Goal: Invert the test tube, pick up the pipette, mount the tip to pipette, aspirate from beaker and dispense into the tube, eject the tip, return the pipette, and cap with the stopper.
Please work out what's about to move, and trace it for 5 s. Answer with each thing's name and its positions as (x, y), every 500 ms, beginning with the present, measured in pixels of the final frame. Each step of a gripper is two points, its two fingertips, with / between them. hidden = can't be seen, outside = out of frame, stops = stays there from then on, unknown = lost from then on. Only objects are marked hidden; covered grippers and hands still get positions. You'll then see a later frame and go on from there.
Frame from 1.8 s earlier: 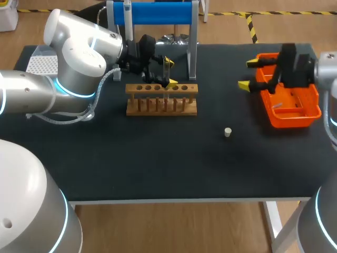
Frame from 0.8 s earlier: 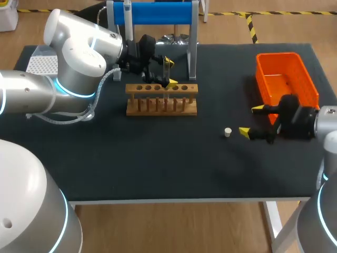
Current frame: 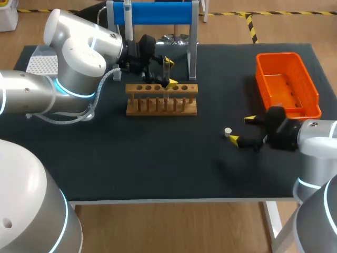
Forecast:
small white stopper: (227, 132) (227, 132) (227, 132) (227, 132) (227, 132) (227, 132) (227, 132) (227, 132) (227, 132) (227, 130) (227, 119)
robot's right gripper: (230, 137)/(243, 121) (225, 140)/(236, 126) (223, 137)/(232, 126) (221, 135)/(229, 126) (222, 134)/(229, 127) (221, 134)/(228, 127) (221, 134)/(227, 127) (221, 134)/(227, 127) stops

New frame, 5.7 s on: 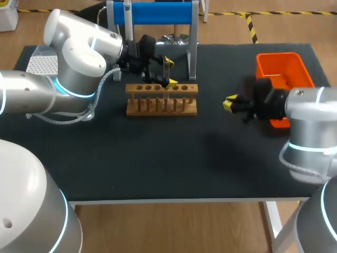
small white stopper: (228, 104) (218, 81) (209, 58) (195, 52) (183, 50) (174, 49) (171, 52) (169, 54) stops
robot's right gripper: (223, 106)/(225, 103) (217, 79)/(218, 75) (203, 60)/(204, 57) (187, 50)/(187, 47) (174, 48)/(174, 44) (169, 52)/(169, 49) (165, 55)/(165, 52) (164, 57)/(164, 54) stops

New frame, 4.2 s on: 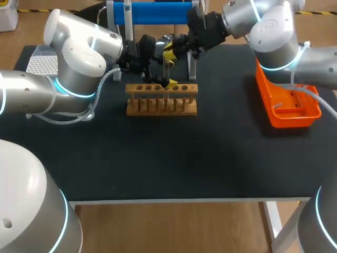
robot's right gripper: (163, 57)/(163, 53) (162, 58)/(162, 54) (162, 58)/(162, 55) (162, 56)/(162, 52) (162, 58)/(161, 55) (162, 61)/(162, 58) (163, 62)/(163, 54) (172, 62)/(169, 43) (170, 54)/(169, 49) (164, 53)/(164, 53) (162, 53)/(162, 53)

